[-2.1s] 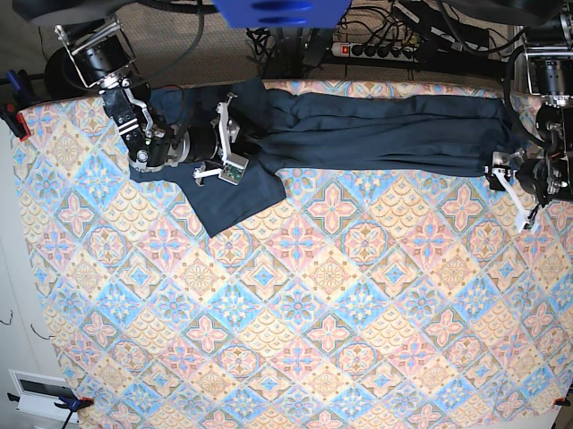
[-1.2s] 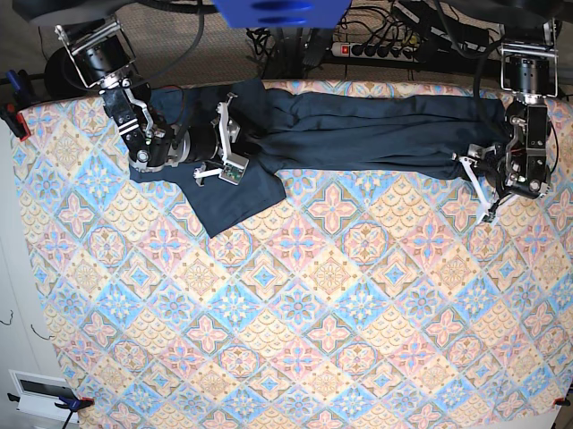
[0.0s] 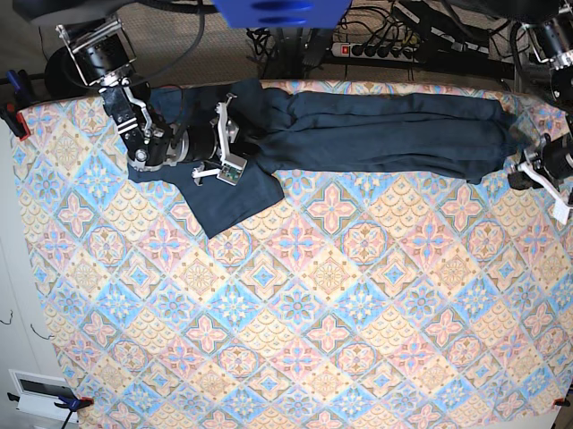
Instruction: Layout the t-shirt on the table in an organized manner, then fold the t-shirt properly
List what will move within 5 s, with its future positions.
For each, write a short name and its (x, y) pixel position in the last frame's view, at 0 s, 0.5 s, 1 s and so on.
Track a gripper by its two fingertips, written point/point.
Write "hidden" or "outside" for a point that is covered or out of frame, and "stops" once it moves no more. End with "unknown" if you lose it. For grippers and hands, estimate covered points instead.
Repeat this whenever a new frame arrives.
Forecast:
dark blue t-shirt: (300, 144) (300, 144) (295, 146) (287, 152) stops
robot's left gripper: (511, 177)/(510, 178) (489, 146)/(462, 142) (497, 149)/(478, 147) (483, 157)/(465, 155) stops
robot's right gripper: (246, 129)/(239, 140) (245, 129)/(239, 141) (228, 143)/(222, 155) (164, 192)/(153, 201) (179, 226)/(167, 235) (191, 219)/(181, 225) (173, 205)/(170, 207) (168, 229)/(156, 237) (173, 227)/(152, 238) (195, 213)/(175, 224) (196, 215)/(193, 217)

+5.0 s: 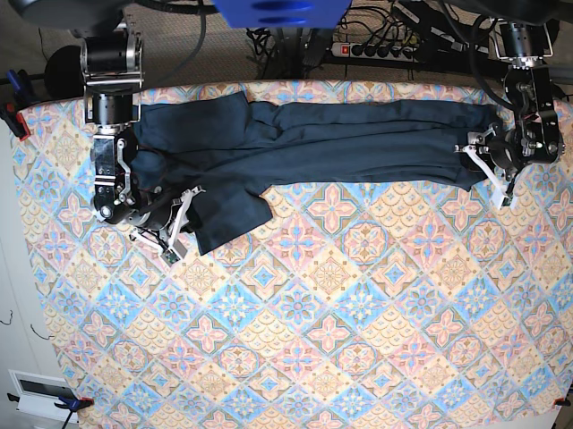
dark blue t-shirt: (286, 154) (289, 151) (302, 146) (304, 145) (304, 145) (304, 145) (304, 145) (304, 145) (309, 145) (331, 146) (334, 146)
robot's left gripper: (482, 156)/(464, 155) (482, 157)/(464, 155) (482, 157)/(464, 156) (486, 163)/(468, 162) (524, 133)/(494, 137) (494, 137)/(462, 141) (494, 139)/(463, 144) (504, 138)/(471, 143) (471, 140)/(451, 142) (517, 151)/(514, 152) (478, 159)/(475, 159)
robot's right gripper: (195, 216)/(194, 217) (186, 204)/(185, 205) (170, 125)/(169, 125) (157, 141)/(137, 155) (164, 147)/(141, 162) (168, 149)/(146, 164) (167, 150)/(148, 163) (168, 150)/(149, 163) (168, 150)/(149, 163) (168, 150)/(148, 164) (167, 155)/(147, 169)

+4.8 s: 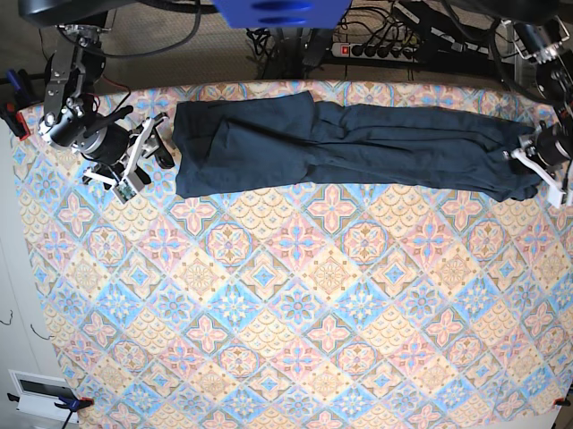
dark blue t-shirt: (345, 147) (319, 146) (307, 146) stops
robot's left gripper: (515, 161)/(512, 162) (435, 147)/(432, 147) (394, 152)/(390, 152) (417, 156)/(396, 150) (470, 182)/(451, 188) (354, 172)/(331, 167) (340, 178)/(321, 173) (430, 183)/(411, 182) (425, 174)/(403, 172) stops
robot's right gripper: (168, 155)/(148, 169) (166, 159)/(146, 173) (165, 159)/(146, 173) (165, 159)/(146, 173) (165, 162)/(145, 176) (165, 163)/(146, 176) (166, 162)/(146, 176) (166, 162)/(147, 176) (180, 142)/(155, 156) (194, 154)/(172, 162) (207, 136)/(186, 145)

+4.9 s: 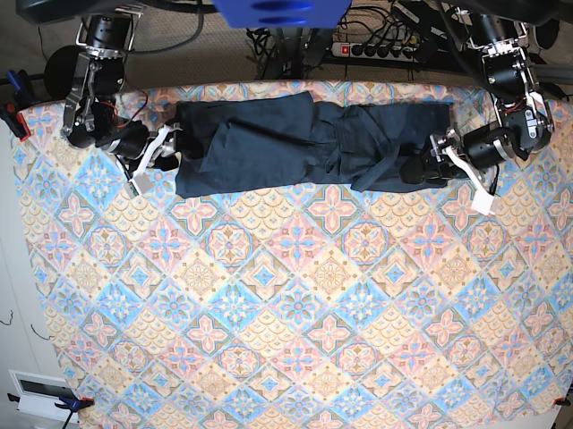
dark blue t-shirt: (311, 145) (312, 145) (275, 159) (243, 182) (268, 187) (280, 191) (289, 194) (289, 194) (286, 189) stops
robot's left gripper: (425, 174)/(404, 172) (424, 174)/(403, 172) (424, 174)/(403, 172) (419, 162)/(418, 162) (342, 147)/(342, 147) (316, 158)/(316, 158) (316, 158)/(316, 158) (316, 158)/(316, 158) (331, 147)/(330, 147) (345, 165)/(345, 165) (327, 162)/(326, 162)
robot's right gripper: (200, 140)/(179, 148) (227, 134)/(215, 140) (172, 171)/(169, 172) (139, 197)/(136, 198) (212, 201)/(209, 205) (279, 181)/(276, 185) (304, 185)/(299, 193) (324, 187)/(313, 209) (301, 202)/(286, 221) (299, 196)/(296, 201) (281, 232)/(277, 237)

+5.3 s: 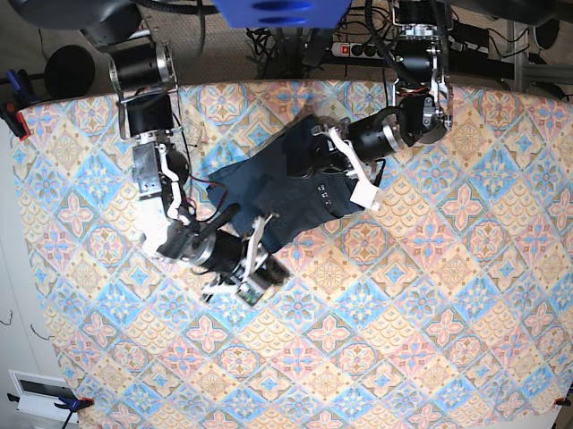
dark blue t-shirt: (284, 185) (283, 184) (276, 197) (278, 202) (279, 208) (271, 221) (256, 236) (257, 236) (257, 231) (249, 224) (248, 223)
robot's left gripper: (289, 164)/(289, 164) (301, 147)/(300, 147) (309, 172)/(309, 172) (323, 209)/(323, 209) (317, 187)/(316, 186) (270, 204)/(270, 204) (285, 219)/(285, 219) (289, 200)/(288, 200) (286, 235)/(285, 235) (282, 236)/(281, 236) (348, 219)/(348, 219)
robot's right gripper: (278, 266)/(273, 270) (284, 222)/(280, 226) (237, 232)/(234, 235) (215, 183)/(212, 187) (172, 198)/(168, 202) (192, 212)/(188, 216) (182, 218)/(178, 221) (186, 245)/(182, 247) (212, 194)/(208, 197) (183, 192)/(178, 195) (263, 189)/(262, 190)

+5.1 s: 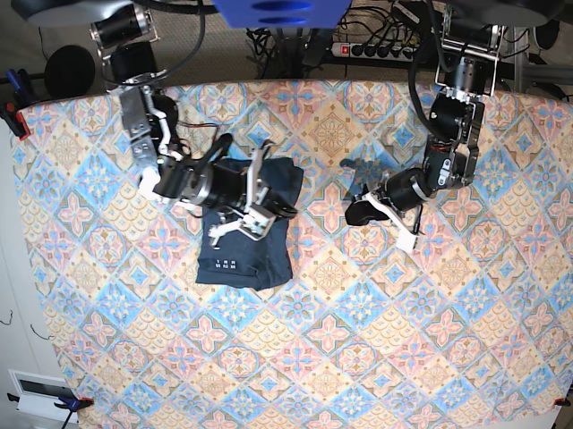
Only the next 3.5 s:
dark blue t-shirt: (248, 223) (248, 225) (202, 240) (173, 249) stops
robot's left gripper: (349, 216)/(348, 216) (368, 207)/(368, 207) (369, 203)/(368, 203) (363, 205)/(362, 205) (372, 189)/(371, 189) (441, 132)/(441, 132) (465, 29)/(465, 29) (423, 13)/(422, 13)
robot's right gripper: (282, 202)/(282, 202) (287, 174)/(287, 174) (215, 196)/(215, 196) (196, 199)/(196, 199) (181, 190)/(181, 191) (111, 120)/(111, 120) (119, 14)/(119, 14) outside

